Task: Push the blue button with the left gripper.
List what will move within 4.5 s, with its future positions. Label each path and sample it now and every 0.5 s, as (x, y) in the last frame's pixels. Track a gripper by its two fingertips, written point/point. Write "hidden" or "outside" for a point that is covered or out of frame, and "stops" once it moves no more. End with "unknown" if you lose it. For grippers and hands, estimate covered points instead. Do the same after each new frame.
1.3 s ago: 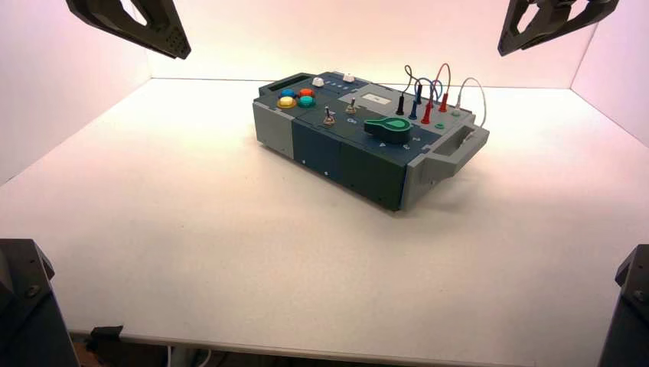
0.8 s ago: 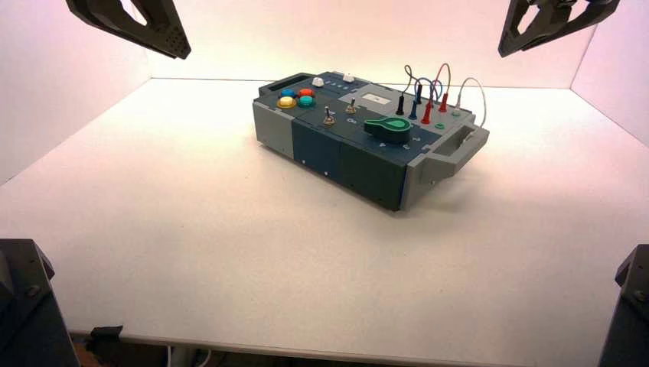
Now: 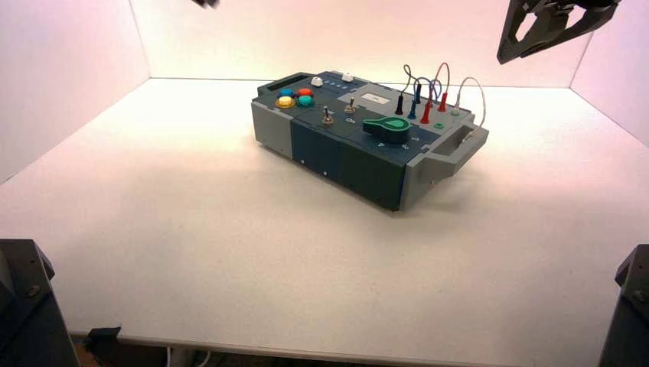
robot's left gripper: outside (242, 42)/(265, 45) (272, 50)/(275, 50) (284, 64)/(284, 64) (288, 75)/(288, 75) (285, 86)/(285, 86) (285, 80)/(285, 80) (270, 27)/(270, 27) outside (179, 15)/(242, 19)

